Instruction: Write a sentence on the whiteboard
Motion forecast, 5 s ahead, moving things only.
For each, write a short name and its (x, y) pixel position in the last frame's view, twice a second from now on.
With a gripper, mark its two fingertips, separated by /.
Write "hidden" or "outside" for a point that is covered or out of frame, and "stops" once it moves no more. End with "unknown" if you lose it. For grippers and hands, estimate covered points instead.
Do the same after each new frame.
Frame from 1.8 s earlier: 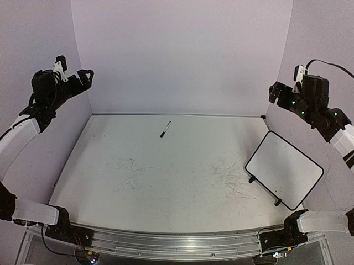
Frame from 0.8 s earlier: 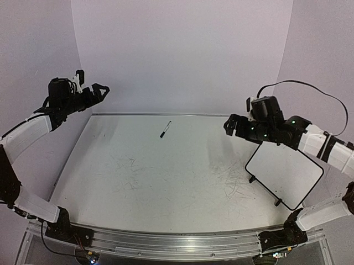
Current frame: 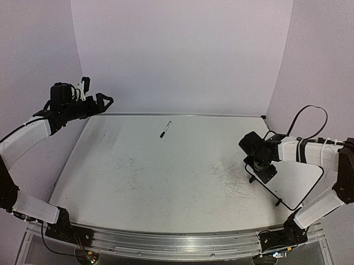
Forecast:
black-framed whiteboard: (284, 170) (284, 170) (284, 170) (284, 170) (279, 168) (272, 165) (228, 159) (205, 158) (191, 158) stops
left gripper: (113, 100)/(100, 94) (114, 102)/(102, 95) (117, 103)/(104, 96) (119, 101)/(106, 95) (121, 102)/(109, 95) (124, 103)/(112, 96) (127, 108)/(115, 100) (127, 115)/(116, 106) (128, 121)/(117, 112) (139, 123)/(130, 114) (161, 128)/(155, 119)
right gripper: (246, 161)/(260, 174) (242, 166)/(256, 178) (242, 168)/(254, 180) (243, 170)/(253, 180) (239, 172)/(249, 180) (235, 173)/(243, 180) (197, 182)/(206, 185) (178, 187)/(188, 188) (167, 189)/(177, 190) (175, 178)/(187, 178) (209, 150)/(220, 147)

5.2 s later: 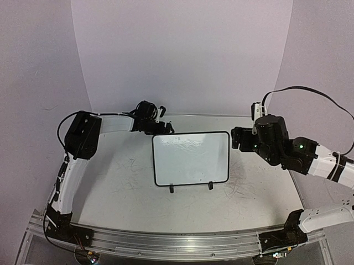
white marker: (166, 129) (166, 129) (166, 129) hidden hidden (191, 111) (194, 115) (193, 117) (194, 117) (195, 113) (199, 107)
dark marker cap: hidden hidden hidden hidden hidden (179, 119) (181, 123) (180, 125) (181, 124) (183, 120) (185, 113)
left gripper: (174, 132)/(169, 124) (173, 134)/(164, 130) (162, 133)/(157, 132) (141, 119)/(137, 117) (166, 116)/(164, 113) (185, 115)/(185, 112) (188, 118)/(188, 116) (187, 120)/(187, 118) (186, 121)/(185, 118) (184, 123)/(183, 118) (178, 114)/(178, 110)
right gripper: (232, 134)/(243, 130) (227, 131)/(237, 125) (228, 131)/(237, 124) (224, 127)/(233, 121) (211, 111)/(215, 107) (199, 102)/(200, 99) (193, 109)/(195, 106) (192, 112)/(193, 108) (192, 114)/(193, 112) (194, 111)/(194, 108) (197, 104)/(197, 102)

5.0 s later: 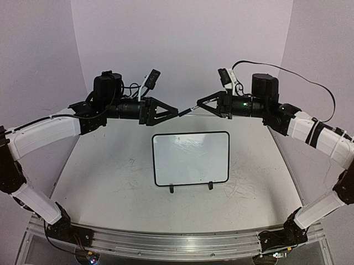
white marker: (199, 107) (199, 107) (199, 107) (200, 105) (221, 102) (243, 99) (240, 116) (237, 126) (233, 130) (210, 127) (183, 124)
dark marker cap: (185, 113) (185, 113) (185, 113) (185, 112) hidden hidden hidden hidden (112, 172) stops
left gripper: (178, 114)/(178, 110) (185, 118)/(184, 114) (185, 115)/(185, 111) (186, 116)/(186, 112) (151, 120)/(150, 116) (116, 125)/(113, 123) (115, 155)/(111, 154) (116, 159)/(110, 155) (120, 131)/(109, 123) (142, 128)/(135, 121) (169, 133)/(168, 128)
right gripper: (197, 104)/(197, 102) (196, 105)/(197, 103) (196, 105)/(197, 102) (196, 103)/(197, 101) (220, 100)/(221, 97) (243, 97)/(244, 94) (241, 113)/(242, 111) (237, 124)/(238, 121) (232, 127)/(233, 125) (208, 126)/(209, 123) (180, 123)/(180, 120)

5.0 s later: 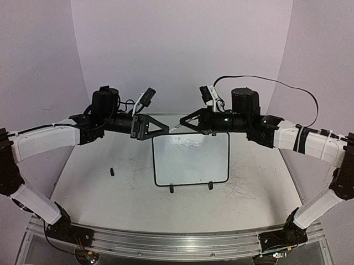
white marker: (183, 124) (180, 128) (180, 133) (179, 139) (178, 144) (177, 144) (176, 143) (177, 146) (201, 132) (230, 116) (259, 99)
left gripper: (169, 132)/(168, 128) (171, 137)/(171, 132) (171, 142)/(171, 139) (169, 148)/(169, 144) (167, 152)/(168, 148) (167, 151)/(167, 148) (166, 151)/(167, 147) (160, 142)/(161, 137) (161, 145)/(158, 141) (173, 165)/(165, 161) (184, 184)/(171, 180)
right gripper: (180, 123)/(180, 120) (176, 127)/(177, 124) (174, 130)/(175, 127) (174, 140)/(174, 137) (174, 147)/(173, 145) (173, 147)/(172, 145) (172, 146)/(172, 144) (176, 147)/(176, 144) (200, 134)/(200, 131) (228, 118)/(230, 115) (257, 101)/(260, 98)

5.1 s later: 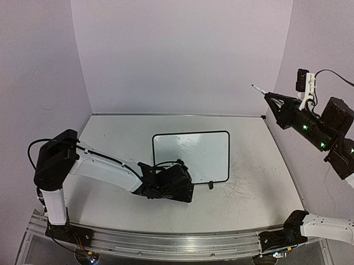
white marker: (267, 95) (263, 97) (253, 104) (240, 114) (245, 108) (240, 108) (222, 121) (217, 125) (213, 128) (211, 131) (204, 138)
left gripper: (187, 189)/(173, 185) (194, 188)/(180, 185) (175, 171)/(161, 167) (141, 143)/(125, 138) (146, 141)/(130, 136) (153, 143)/(137, 138) (161, 149)/(145, 143) (164, 150)/(151, 145) (162, 151)/(155, 147) (163, 153)/(160, 150) (164, 154)/(161, 152)
right gripper: (265, 97)/(268, 94) (260, 99)/(263, 96) (250, 106)/(252, 103) (236, 115)/(239, 111) (242, 109)/(245, 105) (237, 109)/(240, 105) (219, 122)/(221, 119) (214, 126)/(216, 123) (210, 129)/(213, 126) (207, 132)/(209, 129) (200, 138)/(202, 135)

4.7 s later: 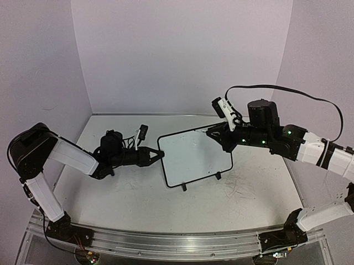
white marker: (210, 132) (198, 142) (190, 147) (188, 147) (187, 144) (186, 142) (183, 145) (180, 147) (179, 148) stops
right gripper: (206, 133)/(208, 130) (195, 143)/(197, 140) (186, 149)/(188, 146) (183, 148)/(185, 145) (182, 145)/(184, 142) (181, 143)/(183, 140) (177, 146)/(180, 143) (175, 149)/(177, 146) (174, 150)/(176, 146) stops

